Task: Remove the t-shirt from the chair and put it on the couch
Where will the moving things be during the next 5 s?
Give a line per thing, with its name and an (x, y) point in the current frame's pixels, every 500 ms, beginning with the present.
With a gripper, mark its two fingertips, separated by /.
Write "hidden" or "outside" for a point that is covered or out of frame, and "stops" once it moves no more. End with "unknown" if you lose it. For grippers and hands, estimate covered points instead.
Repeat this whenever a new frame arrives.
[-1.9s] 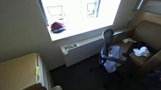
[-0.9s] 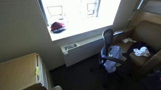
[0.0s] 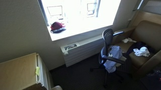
gripper: outside outside/(160, 52) (158, 43)/(155, 46) (148, 50)/(143, 50) (145, 55)/(139, 55) (138, 58)/(132, 56) (135, 61)/(128, 59) (129, 58)/(123, 57) (128, 61)/(121, 59) (123, 58)/(118, 56) (125, 60)/(120, 58)

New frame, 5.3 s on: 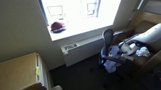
light blue t-shirt: (113, 58) (113, 58) (113, 58) (113, 58) (113, 58) (113, 58) (112, 58) (114, 54) (118, 46) (130, 41) (145, 42)
gripper: (124, 58)/(118, 55) (126, 63)/(120, 60) (123, 61)/(117, 59) (121, 60)/(116, 58) (119, 59)/(114, 57) (119, 61)/(117, 60) (118, 58)/(118, 58) (117, 45)/(117, 45) (124, 29)/(124, 29) (147, 18)/(146, 18) outside

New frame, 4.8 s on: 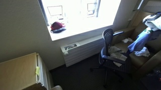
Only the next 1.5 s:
light blue t-shirt: (142, 40) (150, 44) (140, 48) (141, 53)
gripper: outside outside (157, 34)/(157, 34) outside

